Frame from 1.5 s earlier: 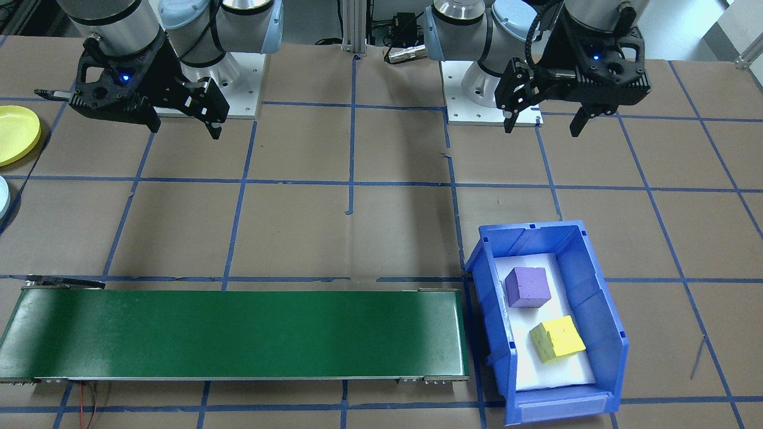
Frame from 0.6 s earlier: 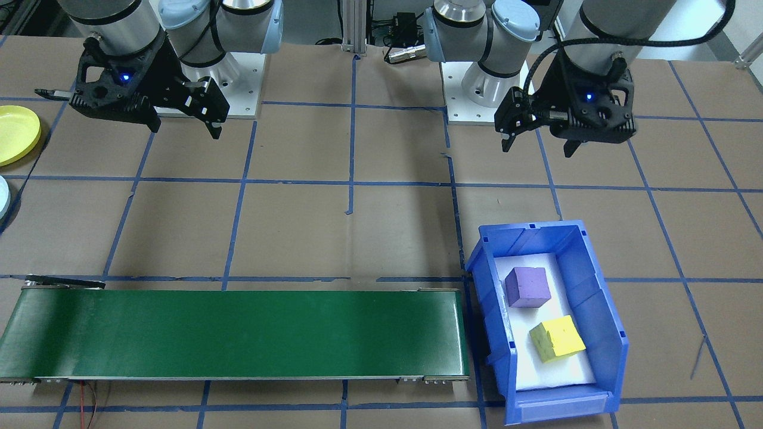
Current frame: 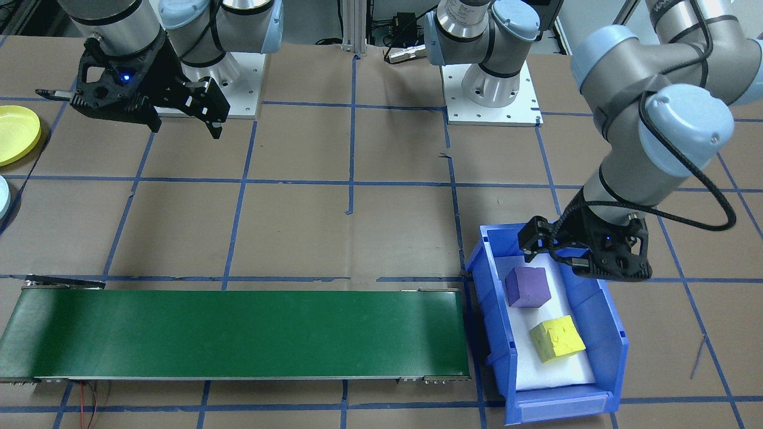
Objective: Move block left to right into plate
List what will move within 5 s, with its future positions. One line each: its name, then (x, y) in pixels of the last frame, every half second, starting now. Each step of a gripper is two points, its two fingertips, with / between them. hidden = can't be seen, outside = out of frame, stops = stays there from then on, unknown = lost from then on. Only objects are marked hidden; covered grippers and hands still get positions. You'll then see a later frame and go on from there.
purple block: (527, 286) (527, 286) (527, 286) (528, 282) (530, 272) (518, 272) (455, 306) (436, 313) (417, 319) (398, 326) (379, 327)
robot's left gripper: (581, 262)/(528, 257) (574, 278)/(528, 277) (557, 279)/(515, 279) (536, 286)/(520, 286) (558, 279)/(541, 279) (527, 256)/(505, 256) (469, 298)/(437, 297) (461, 316)/(411, 312) (478, 308)/(424, 303) (565, 322)/(514, 327) (586, 332)/(541, 343)
robot's right gripper: (216, 135)/(160, 129) (216, 135)/(160, 129) (216, 135)/(160, 129) (216, 135)/(160, 129) (216, 135)/(160, 129) (216, 135)/(160, 129) (216, 135)/(160, 129) (220, 147)/(165, 142) (241, 226)/(189, 224) (265, 288)/(220, 283) (280, 312)/(239, 303)

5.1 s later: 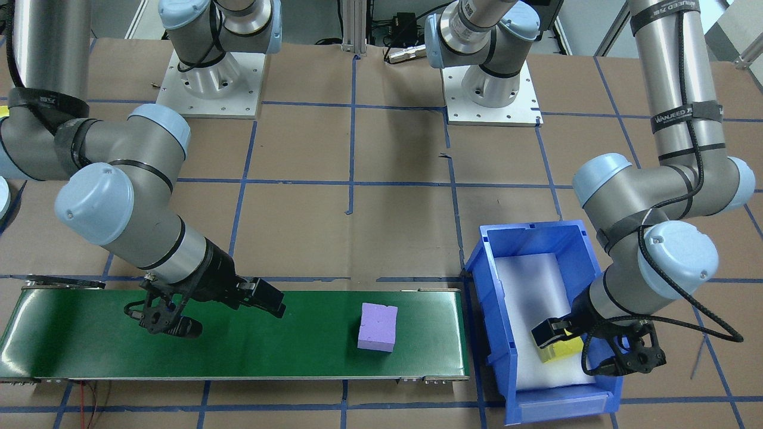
purple block: (377, 327) (358, 327) (340, 327) (322, 328) (303, 328) (286, 329) (268, 330) (250, 333) (220, 335) (117, 282) (14, 230)
yellow block: (560, 341) (556, 338) (551, 334) (522, 324) (465, 306) (446, 309) (438, 318) (428, 325) (410, 322) (392, 322) (373, 322)
robot's left gripper: (586, 333)/(542, 344) (567, 341)/(548, 347) (568, 342)/(553, 346) (526, 311)/(508, 313) (468, 296)/(450, 296) (450, 316)/(423, 316) (456, 320)/(415, 319) (463, 318)/(412, 317) (492, 252)/(435, 251) (528, 150)/(467, 151) (558, 126)/(499, 128)
robot's right gripper: (281, 312)/(240, 304) (283, 314)/(243, 306) (285, 312)/(244, 305) (285, 312)/(245, 305) (285, 312)/(245, 305) (285, 312)/(245, 305) (285, 314)/(244, 309) (276, 324)/(252, 321) (242, 337)/(224, 338) (132, 308)/(111, 312) outside

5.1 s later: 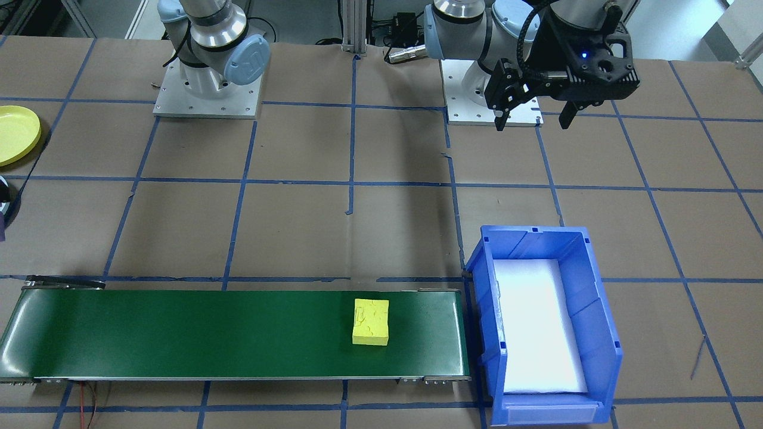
yellow block: (371, 322) (351, 322) (332, 322) (313, 322) (294, 322) (275, 323) (256, 323) (237, 323) (217, 325) (177, 314) (122, 293)
robot's left gripper: (560, 125)/(501, 127) (566, 120)/(506, 122) (566, 119)/(506, 121) (568, 119)/(509, 121) (572, 121)/(512, 122) stops
robot's right gripper: outside outside outside outside (90, 234)/(42, 241) (169, 286)/(124, 287) (216, 310)/(174, 311) (226, 313)/(187, 314) (228, 314)/(189, 315) (223, 315)/(204, 315) (176, 313)/(161, 315)

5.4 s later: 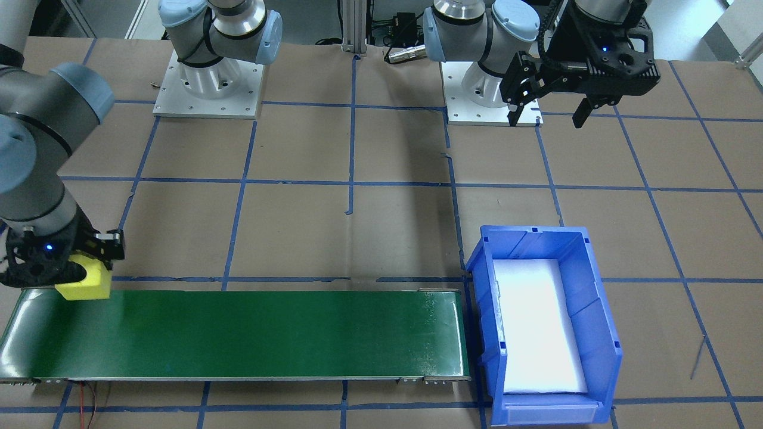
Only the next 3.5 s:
yellow block: (83, 278) hidden hidden hidden hidden hidden (5, 135) (5, 135)
robot's right gripper: (107, 271)/(92, 272) (30, 197)/(19, 198) outside (4, 129)/outside (12, 130)/outside outside outside (103, 200)/(42, 200)

